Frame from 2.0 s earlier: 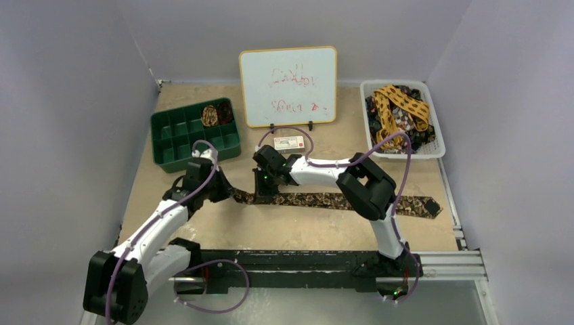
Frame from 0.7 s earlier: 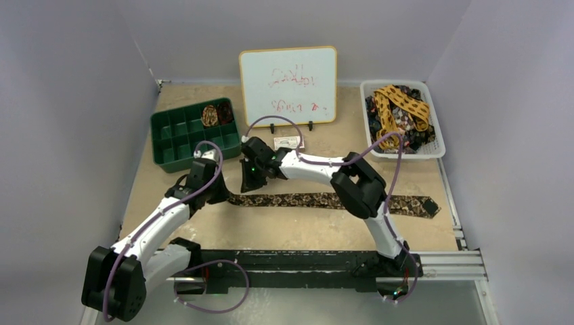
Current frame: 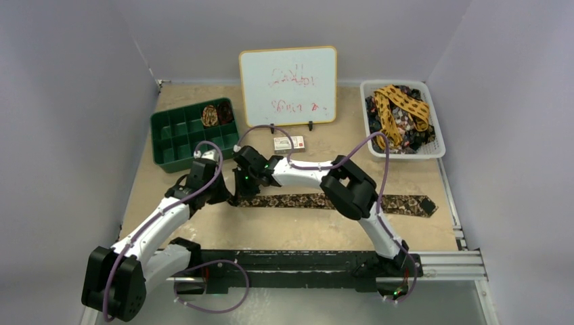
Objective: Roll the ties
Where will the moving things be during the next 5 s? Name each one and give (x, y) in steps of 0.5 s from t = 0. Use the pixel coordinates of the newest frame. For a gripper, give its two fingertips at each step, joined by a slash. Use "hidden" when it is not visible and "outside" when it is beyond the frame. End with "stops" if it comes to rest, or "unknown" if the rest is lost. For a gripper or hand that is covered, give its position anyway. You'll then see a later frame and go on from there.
robot's left gripper: (228, 194)/(229, 194) (228, 194)/(229, 194) (228, 194)/(229, 194) (228, 194)/(229, 194) (232, 193)/(233, 193) (244, 185)/(245, 185) (249, 190)/(250, 190) (255, 194)/(256, 193) (262, 195)/(264, 194) (259, 190)/(269, 188) (230, 187)/(241, 182)
robot's right gripper: (236, 200)/(236, 200) (241, 192)/(241, 192) (257, 201)/(257, 201) (258, 196)/(258, 196) (259, 200)/(259, 200) (259, 200)/(259, 200) (258, 200)/(258, 200) (268, 185)/(269, 185) (275, 191)/(279, 191) (271, 193)/(284, 193) (260, 198)/(269, 199)

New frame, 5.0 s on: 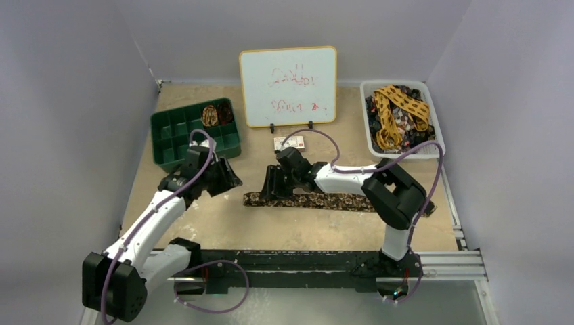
robot's left gripper: (230, 187)/(241, 182) (234, 198)/(244, 193) (239, 199)/(249, 194) (243, 203)/(252, 199) (247, 201)/(255, 197) (254, 200)/(256, 198) (253, 198)/(254, 197) (251, 200)/(253, 199) stops
robot's right gripper: (260, 197)/(269, 199) (262, 200)/(268, 201) (265, 197)/(265, 197) (270, 201)/(270, 201) (269, 200)/(269, 200) (270, 200)/(270, 200) (267, 185)/(269, 185) (262, 201)/(262, 201) (263, 193)/(263, 193) (266, 201)/(266, 201) (266, 200)/(266, 200)

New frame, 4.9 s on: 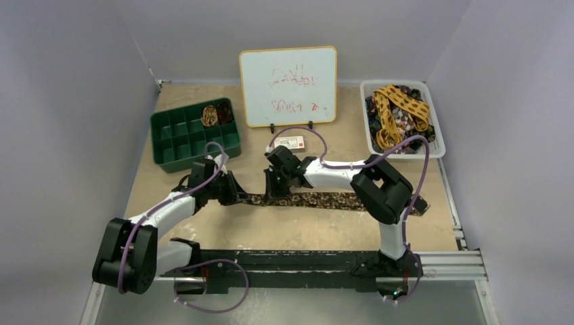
robot's left gripper: (248, 198)/(250, 197) (246, 198)/(248, 197) (245, 198)/(247, 197) (244, 192)/(246, 192) (244, 186)/(247, 186) (247, 185)/(250, 185) (259, 184)/(261, 185) (273, 192)/(278, 193) (279, 186)/(291, 188) (233, 182)/(246, 178) (232, 196)/(244, 190)
robot's right gripper: (266, 200)/(266, 200) (265, 196)/(265, 196) (266, 200)/(266, 200) (268, 191)/(268, 191) (274, 193)/(275, 193) (295, 175)/(296, 175) (312, 172)/(318, 173) (314, 173)/(324, 175) (305, 173)/(323, 177) (280, 177)/(297, 165) (259, 191)/(270, 171)

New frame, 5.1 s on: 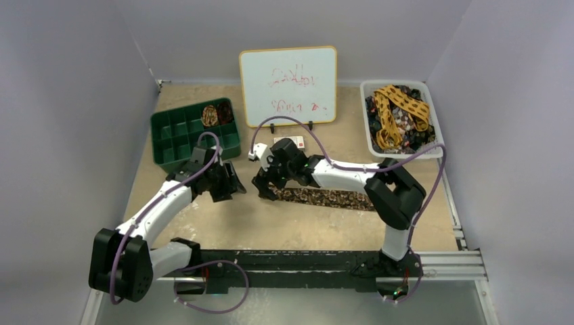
robot's left gripper: (233, 196)/(245, 190) (235, 195)/(246, 190) (232, 195)/(243, 189) (221, 196)/(233, 189) (220, 198)/(231, 191) (227, 196)/(238, 190) (233, 194)/(243, 188) (236, 195)/(246, 189) stops
robot's right gripper: (261, 194)/(270, 174) (268, 199)/(274, 182) (268, 195)/(271, 180) (256, 203)/(258, 194) (257, 212)/(259, 194) (272, 178)/(291, 170) (271, 193)/(287, 196) (269, 197)/(278, 199) (272, 200)/(275, 201) stops

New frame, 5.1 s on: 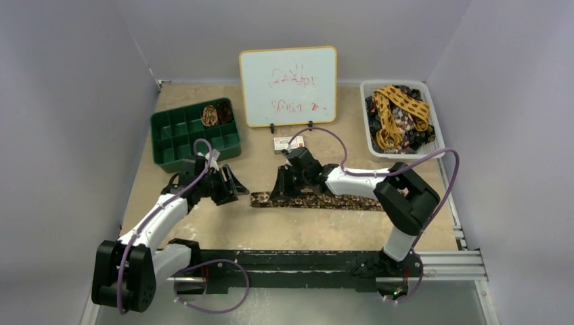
brown floral tie: (334, 201) (333, 200) (333, 200) (331, 200) (331, 200) (331, 200) (331, 200) (331, 200) (331, 200) (327, 200) (322, 199)
robot's left gripper: (238, 197)/(248, 191) (241, 198)/(250, 193) (243, 199)/(252, 193) (245, 198)/(253, 193) (245, 198)/(253, 193) (246, 199)/(254, 194) (253, 199)/(260, 195) (256, 199)/(262, 195) (256, 200)/(262, 196) (259, 199)/(260, 198) (250, 193)/(252, 193)
robot's right gripper: (271, 197)/(273, 197) (272, 195)/(275, 195) (272, 197)/(276, 197) (269, 197)/(274, 198) (271, 195)/(276, 196) (274, 199)/(276, 200) (276, 197)/(278, 197) (276, 197)/(278, 197) (275, 198)/(276, 198) (275, 199)/(277, 199) (276, 185)/(283, 186)

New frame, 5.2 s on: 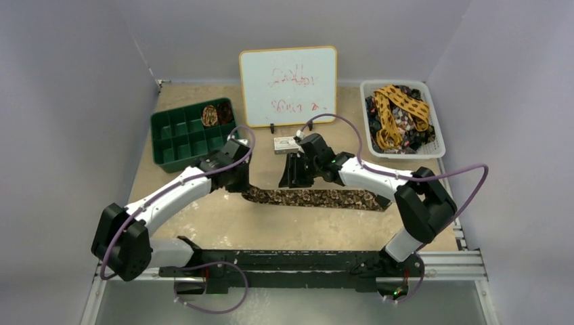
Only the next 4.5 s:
robot's left gripper: (247, 190)/(249, 190) (245, 191)/(247, 192) (252, 193)/(254, 194) (262, 195)/(268, 197) (273, 189)/(285, 191) (234, 186)/(248, 182) (226, 196)/(239, 189) (228, 198)/(240, 191) (234, 202)/(245, 196) (234, 201)/(246, 194)
robot's right gripper: (280, 185)/(289, 186) (294, 180)/(305, 181) (311, 176)/(324, 180) (313, 178)/(327, 182) (304, 179)/(325, 183) (272, 188)/(287, 172) (258, 200)/(264, 178) (262, 204)/(264, 188) (256, 205)/(258, 195) (255, 209)/(261, 186)

